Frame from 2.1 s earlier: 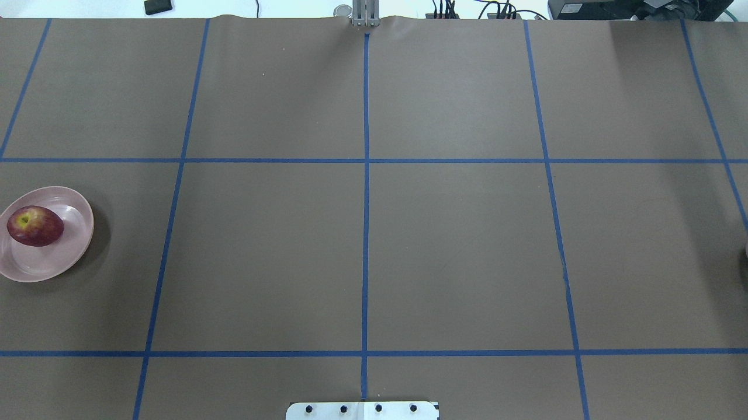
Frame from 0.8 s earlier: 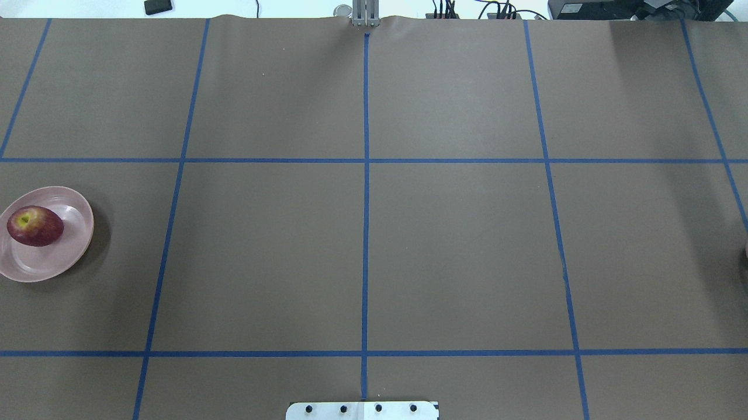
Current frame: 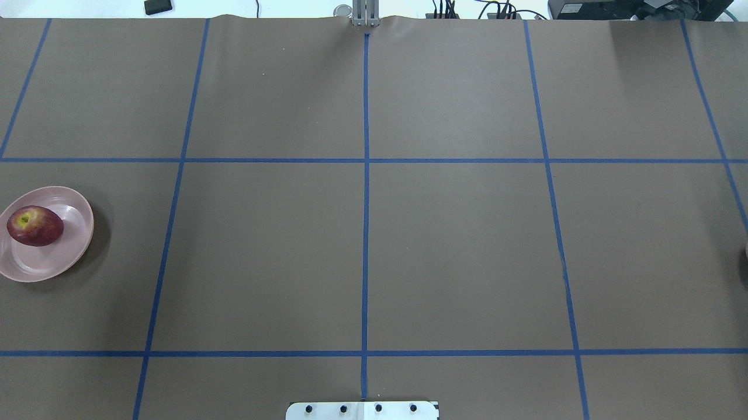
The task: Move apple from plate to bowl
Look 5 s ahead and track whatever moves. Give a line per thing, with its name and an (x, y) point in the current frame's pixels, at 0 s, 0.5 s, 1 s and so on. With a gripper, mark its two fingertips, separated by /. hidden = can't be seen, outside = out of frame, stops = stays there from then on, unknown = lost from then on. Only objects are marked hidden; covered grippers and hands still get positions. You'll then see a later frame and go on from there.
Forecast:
pink bowl: hidden hidden hidden hidden hidden (746, 240) (713, 181) (610, 116) (450, 108) (378, 157) (366, 173)
robot's right gripper: outside outside outside outside outside outside outside (640, 110)/(642, 110) (476, 116)/(477, 116) (408, 163)/(410, 163) (394, 178)/(396, 178)

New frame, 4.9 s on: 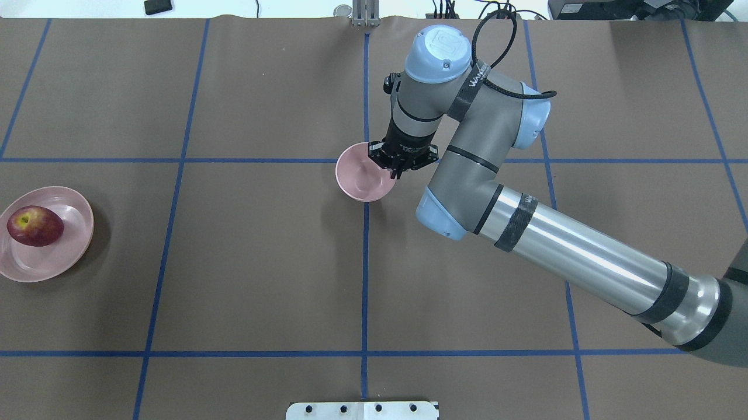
robot's left gripper: outside outside outside outside outside/(8, 185) outside/(38, 209) (4, 210)/(48, 212) (11, 211)/(54, 213) (18, 222)/(61, 225) (24, 227)/(61, 229) (28, 221)/(63, 224)
robot's right gripper: (396, 175)/(398, 175) (394, 182)/(395, 182) (377, 158)/(408, 162) (448, 114)/(492, 125) (517, 113)/(561, 120) (542, 123)/(586, 127) stops

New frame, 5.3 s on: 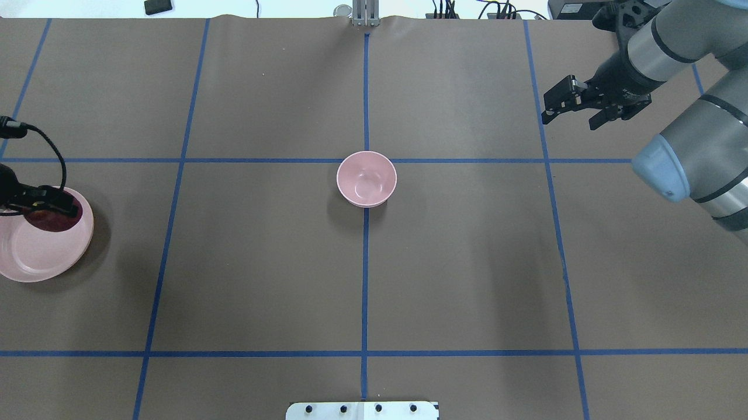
red apple: (53, 211) (135, 164) (273, 148) (328, 157) (364, 169) (367, 180) stops
robot's left gripper: (38, 210)/(76, 212) (117, 160)/(158, 153) (262, 153)/(302, 138) (333, 150)/(369, 135) (349, 178)/(384, 164) (351, 185)/(385, 171) stops
robot's right gripper: (545, 121)/(589, 126) (569, 114)/(613, 118) (610, 120)/(654, 120) (618, 122)/(661, 121) stops

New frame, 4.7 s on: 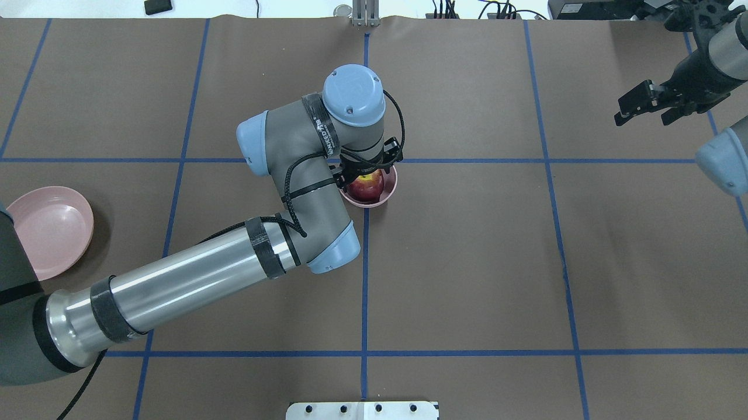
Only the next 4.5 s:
robot's left gripper: (348, 188)/(386, 171) (349, 184)/(389, 167) (308, 150)/(354, 140) (173, 111)/(223, 119) outside/(51, 79) outside outside outside stops
robot's right gripper: (618, 122)/(662, 121) (619, 121)/(663, 119) (631, 108)/(676, 107) (653, 103)/(700, 102) (725, 96)/outside outside outside outside outside outside

